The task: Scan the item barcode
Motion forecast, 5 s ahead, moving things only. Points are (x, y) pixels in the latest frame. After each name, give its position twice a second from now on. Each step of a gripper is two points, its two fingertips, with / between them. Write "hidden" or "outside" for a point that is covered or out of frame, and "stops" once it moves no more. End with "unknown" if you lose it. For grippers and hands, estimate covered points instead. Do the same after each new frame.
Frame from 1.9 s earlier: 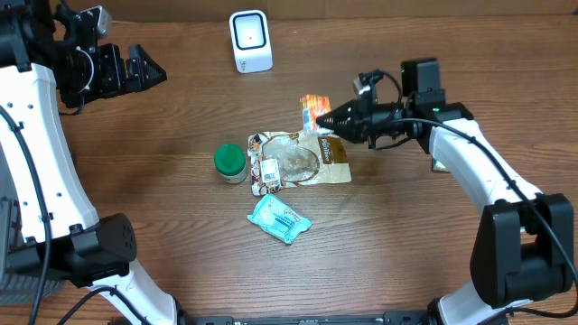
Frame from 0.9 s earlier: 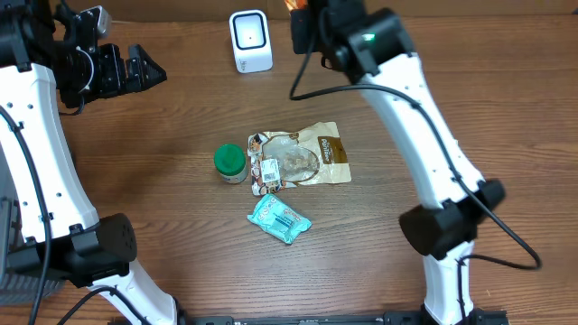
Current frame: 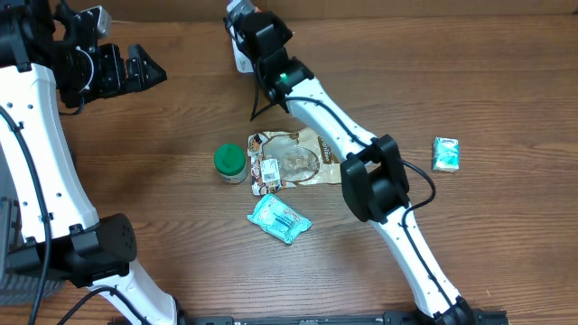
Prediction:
small orange packet: hidden hidden hidden hidden (404, 93) (414, 119) (427, 151) (433, 164) stops
robot's right gripper: (258, 21)/(258, 21) (254, 26)/(254, 26) (255, 36)/(255, 36) (303, 4)/(303, 4) (397, 89)/(397, 89) (425, 144)/(425, 144) (430, 169)/(435, 171) (430, 169)/(452, 174) (433, 140)/(457, 146) (346, 144)/(366, 148) (289, 193)/(304, 191)

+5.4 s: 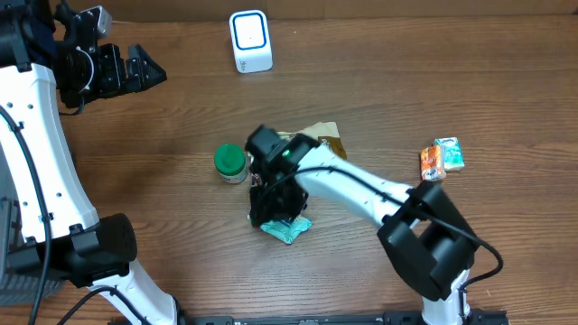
light blue wipes pack: (279, 218) (289, 222) (290, 220) (290, 219) (288, 219) (287, 219) (303, 211) (344, 203) (370, 208) hidden (359, 208)
robot's right gripper: (258, 230)/(273, 225) (304, 249)/(321, 244) (319, 214)/(342, 208) (307, 208)/(326, 207) (297, 220)/(317, 221) (303, 224)/(306, 225) (320, 216)/(320, 216) (392, 220)/(392, 220) (395, 213)/(395, 213) (334, 229)/(345, 224) (309, 223)/(325, 217)

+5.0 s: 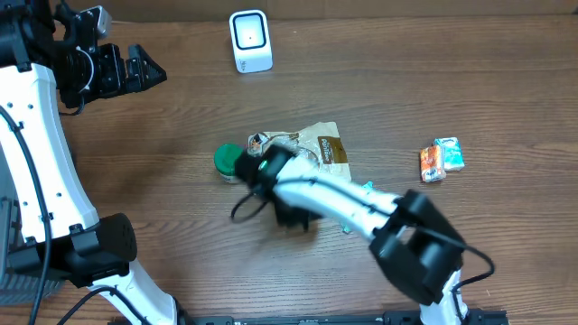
light blue wipes pack: (359, 208) (359, 208) (359, 208) (359, 208) (356, 211) (339, 236) (329, 251) stops
robot's right gripper: (309, 223)/(325, 217) (329, 171)/(342, 171) (343, 214)/(354, 214) (387, 179)/(400, 182) (382, 184)/(393, 185) (320, 222)/(329, 216) (351, 207)/(365, 205) (334, 227)/(345, 223) (319, 235)/(328, 231) (297, 252)/(307, 246) (291, 279)/(301, 273)

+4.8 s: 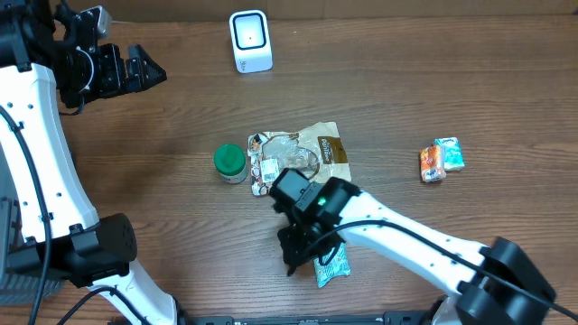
light blue wipes pack: (329, 255) (335, 254) (347, 243) (352, 223) (351, 221) (351, 221) (347, 218) (349, 197) (353, 177) (341, 142) (312, 78)
robot's right gripper: (291, 268)/(302, 262) (309, 291)/(318, 286) (338, 265)/(349, 261) (345, 230)/(357, 227) (368, 213)/(389, 216) (361, 216)/(372, 219) (357, 214)/(358, 214) (361, 196)/(361, 196) (365, 181)/(365, 181) (362, 157)/(362, 157) (323, 29)/(323, 29)

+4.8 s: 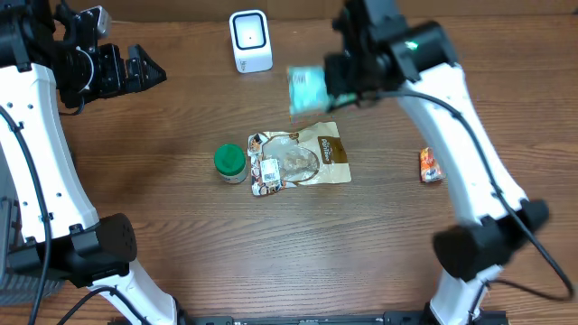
small orange packet: (433, 163) (433, 163) (433, 163) (433, 163) (433, 163) (433, 163) (433, 163) (433, 163) (439, 169) (447, 174) (448, 174)
light blue wipes pack: (320, 89) (301, 60) (283, 31) (265, 2) hidden hidden hidden (415, 126) (440, 151) (443, 157) (443, 157)
robot's right gripper: (334, 83)/(334, 83) outside outside (262, 3)/(262, 3) (262, 3)/(262, 3) (268, 11)/(268, 11) (395, 60)/(395, 60) (433, 120)/(433, 120) (455, 154)/(455, 155) (461, 157)/(472, 164) (463, 136)/(479, 144)

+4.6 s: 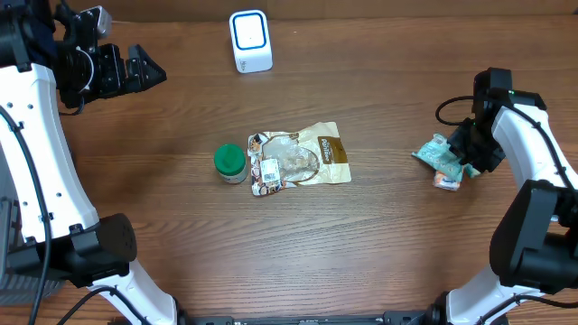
beige and brown snack pouch: (299, 159) (299, 159) (299, 159) (299, 159) (297, 161) (303, 177) (305, 181) (305, 181) (301, 189) (289, 207) (301, 194)
robot's right gripper: (460, 157)/(473, 165) (446, 118)/(466, 127) (330, 114)/(353, 117) (299, 106)/(320, 100) (302, 132)/(323, 126) (331, 174)/(353, 173) (322, 150)/(343, 143) (318, 154)/(331, 142) (302, 178)/(313, 168) (302, 188)/(304, 188) (314, 172)/(314, 172)

